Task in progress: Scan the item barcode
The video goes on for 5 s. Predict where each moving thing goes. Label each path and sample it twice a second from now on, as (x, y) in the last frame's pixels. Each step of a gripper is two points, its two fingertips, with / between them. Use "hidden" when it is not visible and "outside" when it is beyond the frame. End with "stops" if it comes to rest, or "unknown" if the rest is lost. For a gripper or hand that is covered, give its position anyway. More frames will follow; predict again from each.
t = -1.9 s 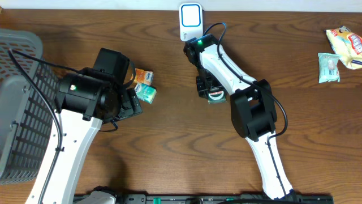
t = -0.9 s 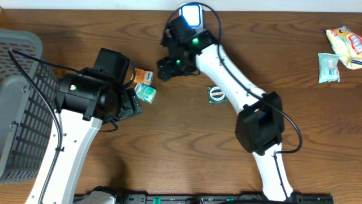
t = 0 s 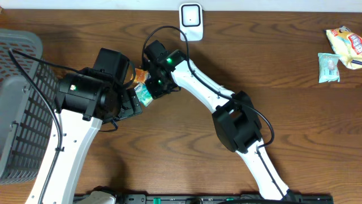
teal tissue pack: (144, 94) (145, 95) (145, 96) (148, 97) (158, 96) (168, 95) (176, 94) (190, 84) (214, 64) (215, 60) (211, 61)
robot's right gripper: (154, 94)/(154, 94) (147, 88)/(157, 83) (137, 91)/(145, 86) (147, 95)/(147, 95) (170, 94)/(175, 92) (170, 92)/(181, 89) (175, 92)/(175, 92) (192, 76)/(192, 76) (217, 59)/(217, 59) (219, 59)/(219, 59) (214, 59)/(214, 59)

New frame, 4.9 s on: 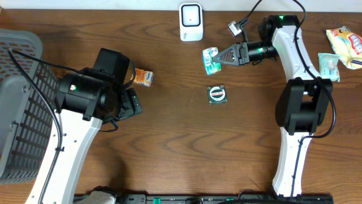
teal tissue pack: (212, 61) (211, 60) (208, 62) (205, 63) (203, 65) (201, 65) (200, 67) (199, 69) (195, 77) hidden hidden
robot's right gripper: (214, 59)/(214, 59) (213, 58)/(213, 58) (209, 59)/(209, 59) (205, 61)/(205, 61) (205, 62)/(205, 62) (204, 63)/(204, 63) (203, 65)/(203, 65) (201, 66)/(201, 66) (203, 74)/(203, 74) (196, 67)/(196, 67) (195, 64)/(195, 64)

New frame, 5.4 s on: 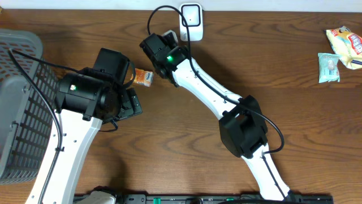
robot's right gripper: (184, 56)/(184, 56) (192, 20)/(192, 20) outside (196, 5)/(196, 5) (195, 7)/(195, 7) (188, 9)/(188, 9) (223, 4)/(223, 4) (309, 47)/(309, 47) (313, 63)/(338, 65) (283, 56)/(307, 61) (303, 50)/(312, 51)

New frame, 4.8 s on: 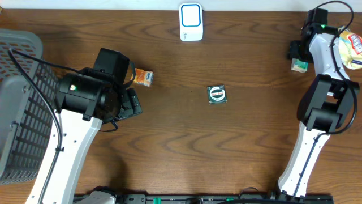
teal tissue pack: (300, 62) (300, 62) (302, 63) (319, 67) stops
orange tissue pack: (143, 77) (143, 77) (143, 77) (143, 77) (143, 77) (143, 77) (143, 77) (142, 77) (149, 87) (159, 99) (159, 99)
robot's right gripper: (294, 56)/(313, 59) (300, 47)/(300, 47) (292, 58)/(292, 58) (311, 66)/(311, 66) (295, 54)/(305, 56) (219, 35)/(237, 36) (147, 56)/(163, 47) (145, 75)/(152, 72) (160, 88)/(160, 88) (156, 83)/(173, 75) (154, 97)/(169, 87)

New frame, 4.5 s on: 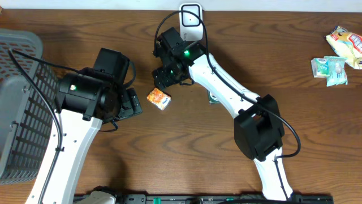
orange tissue pack: (159, 99) (159, 99) (159, 99) (159, 99) (160, 101) (182, 84) (197, 63) (204, 58) (204, 58) (204, 58) (203, 68)
robot's right gripper: (156, 83)/(173, 75) (154, 97)/(169, 87) (159, 95)/(168, 91) (159, 100)/(162, 99) (164, 100)/(164, 100) (185, 83)/(185, 83) (199, 63)/(199, 63) (207, 58)/(207, 58) (207, 58)/(207, 58) (207, 58)/(207, 58) (205, 62)/(205, 62)

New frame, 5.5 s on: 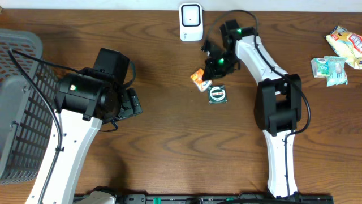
orange tissue pack: (201, 80) hidden hidden hidden hidden hidden hidden (343, 63) (357, 66) (355, 79) (354, 76)
robot's right gripper: (205, 77)/(205, 77) (199, 33)/(199, 33) (201, 4)/(201, 4) (198, 2)/(198, 2) (198, 12)/(198, 12) (223, 11)/(223, 11) (309, 37)/(309, 37) (352, 52)/(352, 52) outside (347, 65)/outside (289, 37)/(303, 46)

